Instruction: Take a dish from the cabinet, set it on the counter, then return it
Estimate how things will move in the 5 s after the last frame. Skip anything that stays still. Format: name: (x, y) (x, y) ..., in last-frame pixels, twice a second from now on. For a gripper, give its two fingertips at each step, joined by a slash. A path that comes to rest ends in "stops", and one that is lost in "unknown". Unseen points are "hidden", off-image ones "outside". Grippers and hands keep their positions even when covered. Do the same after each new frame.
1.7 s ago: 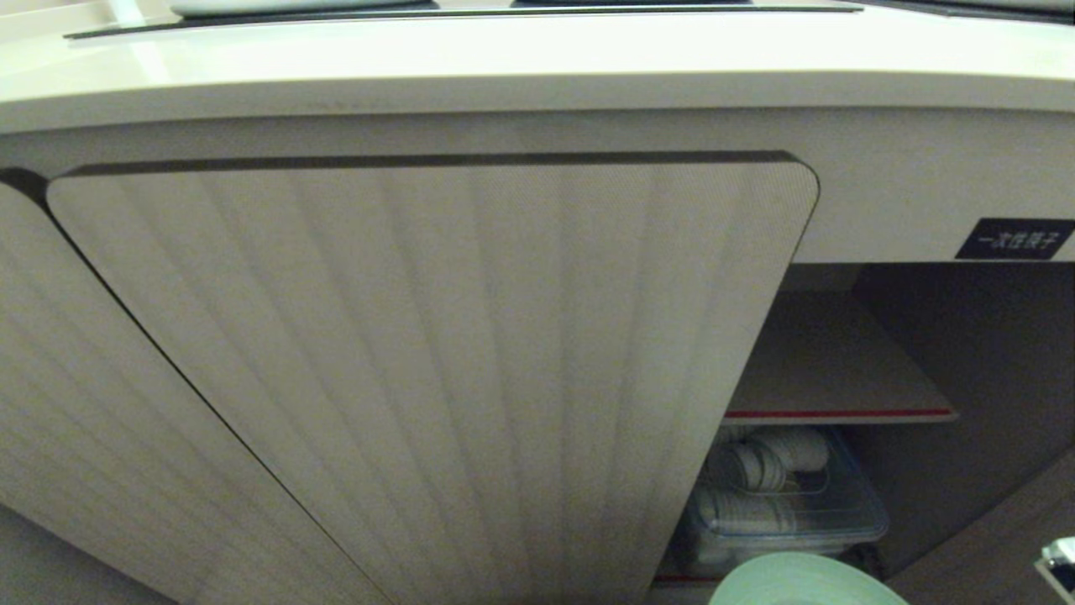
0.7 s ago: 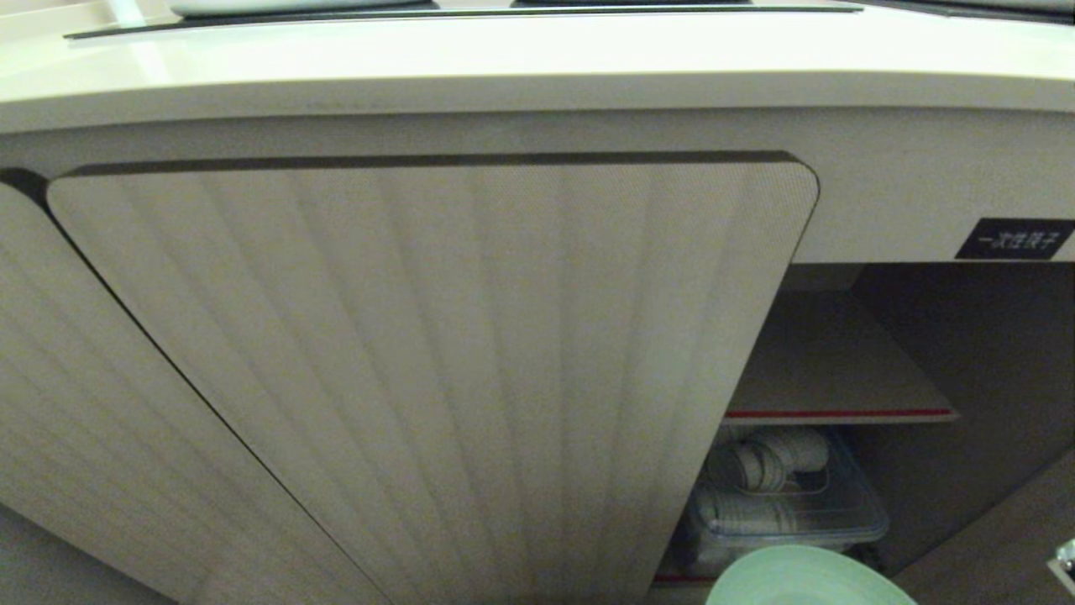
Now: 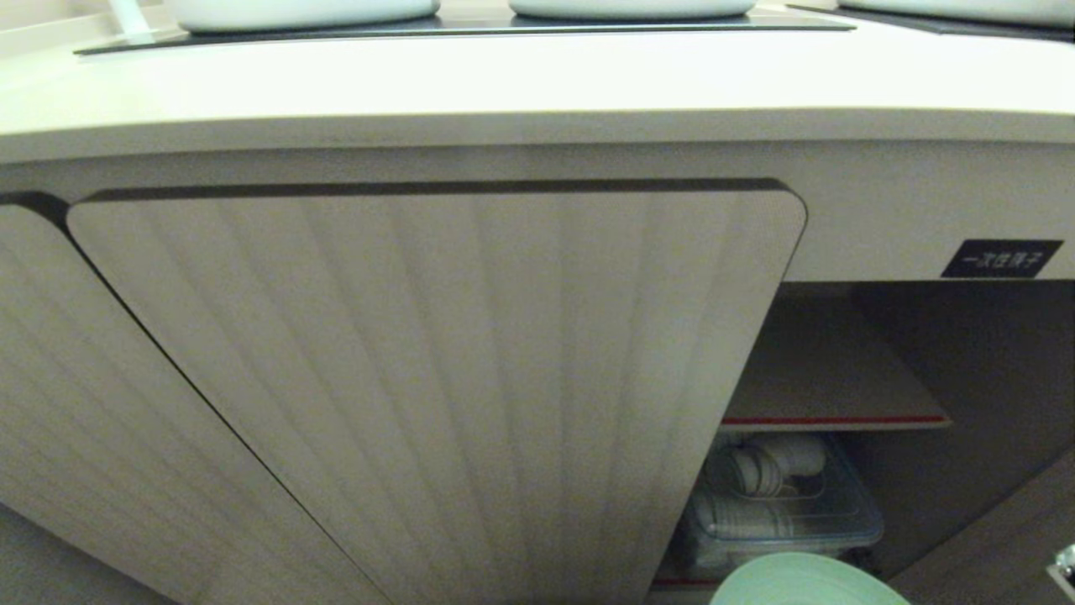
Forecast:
mint green plate: (820, 603) (818, 603) (816, 603) (815, 603) (815, 603) (815, 603) (815, 603) (813, 603) (808, 603) (803, 595) (800, 551)
robot's right gripper: outside outside outside outside outside outside outside outside outside (905, 581)/(908, 580) (893, 537)/(897, 537)

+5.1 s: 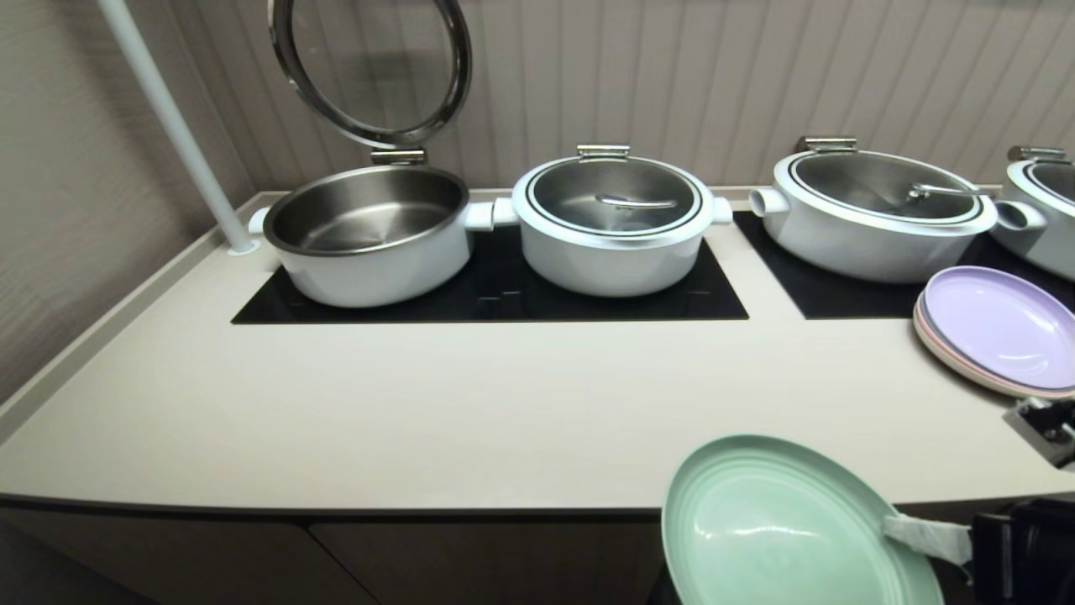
mint green plate: (800, 544) (752, 489) (706, 437) (672, 419) (645, 409) (629, 401) stops
robot's right gripper: (889, 528)/(893, 529) (846, 469)/(849, 470) (780, 418)/(784, 419) (745, 403)/(748, 404) (716, 389)/(720, 390) (703, 388)/(707, 389) (698, 387)/(702, 388) (698, 389)/(701, 390) (698, 389)/(701, 390) (698, 391)/(701, 392) (692, 385)/(715, 391)

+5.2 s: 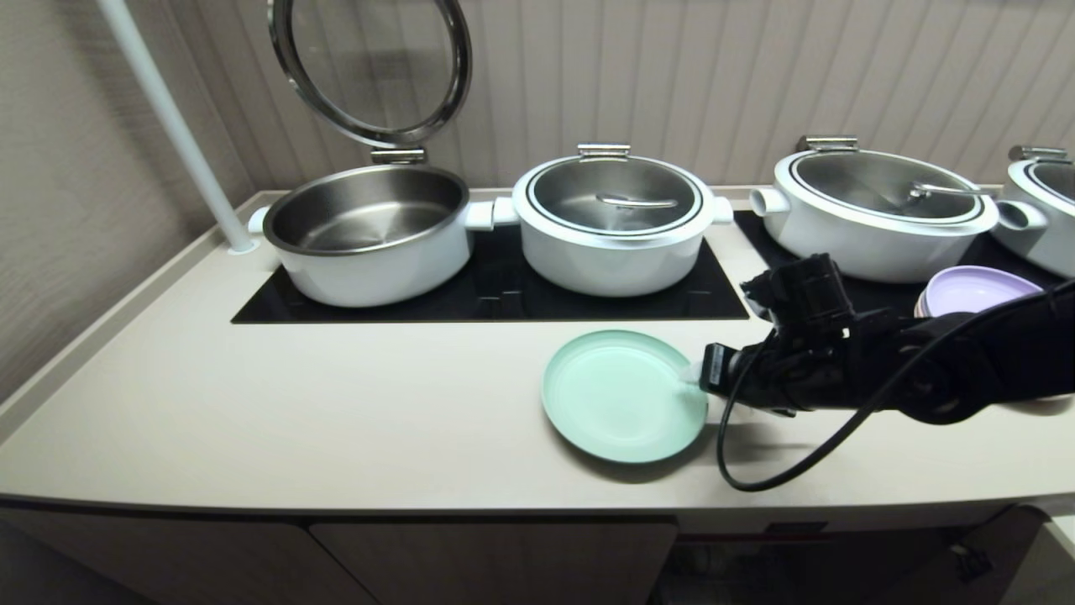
robot's right gripper: (685, 381)/(722, 392) (674, 359)/(731, 374) (685, 345)/(753, 346) (708, 337)/(749, 333) (760, 320)/(763, 320) (835, 295)/(838, 295) (945, 325)/(949, 325) (1049, 479)/(1054, 478) outside outside outside

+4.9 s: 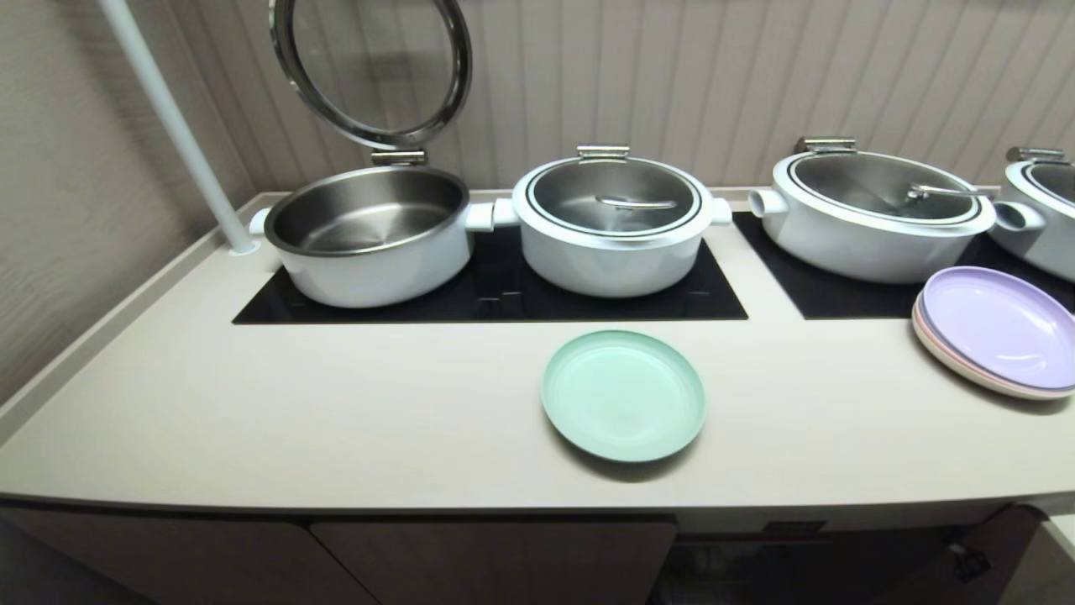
mint green plate: (625, 397) (625, 397) (649, 396) (675, 395) (696, 395) (707, 395) stops
robot's right gripper: outside outside outside outside outside outside outside outside outside outside (1061, 403)/(1065, 402)

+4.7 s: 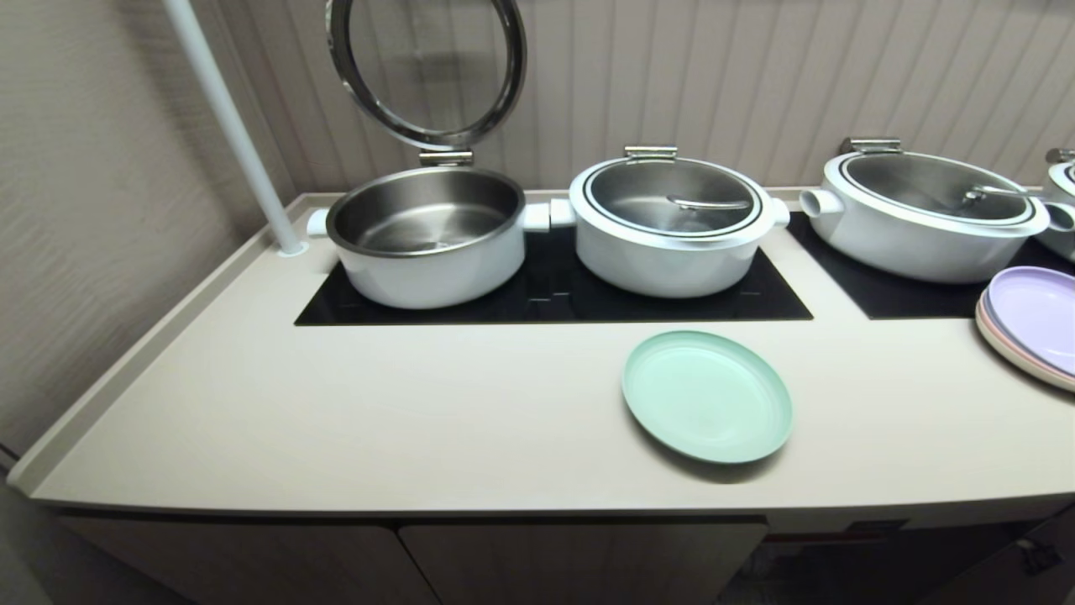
robot's right gripper: outside (967, 395)/(971, 394) (857, 392)/(860, 391) (829, 395)/(831, 394) (807, 394)/(810, 393) (799, 395)/(802, 394) (805, 395)/(808, 395) (786, 400)/(825, 387) (770, 405)/(830, 386) (752, 399)/(820, 382) (735, 397)/(805, 383)

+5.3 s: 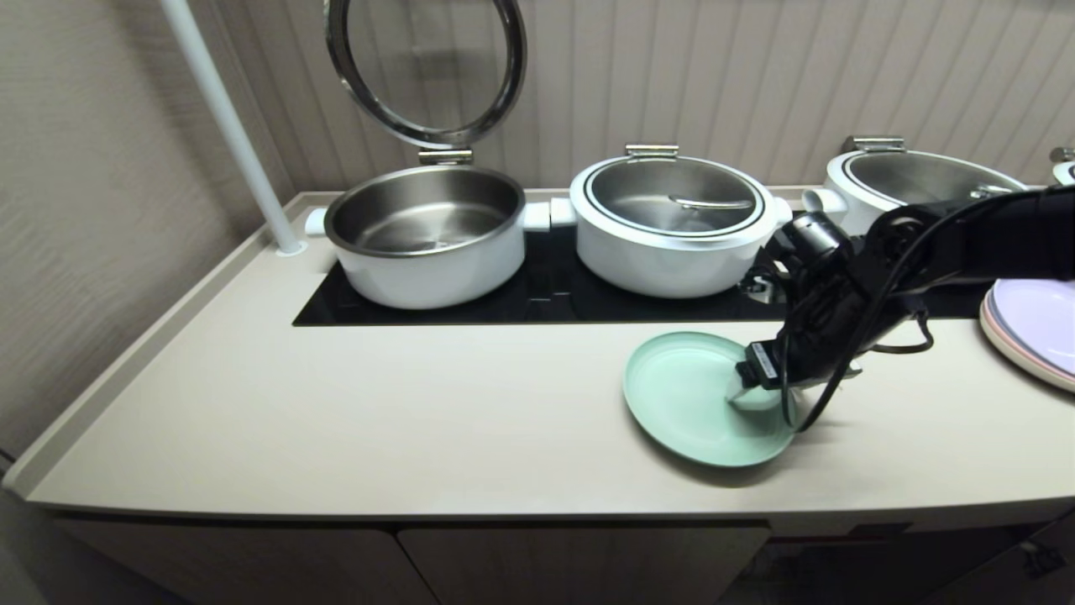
mint green plate: (709, 398) (709, 398) (709, 398) (695, 397) (694, 397) (701, 402) (717, 414) (735, 428) (754, 438) (779, 462) (801, 479)
robot's right gripper: (732, 399)/(803, 386) (729, 397)/(800, 383) (738, 394)/(790, 384) (760, 384)/(765, 384) (763, 384)/(768, 384) (773, 390)/(778, 390) (799, 406)/(804, 407) (824, 425)/(830, 427) (850, 439)/(855, 441) (882, 464)/(888, 466) (918, 488)/(924, 490)

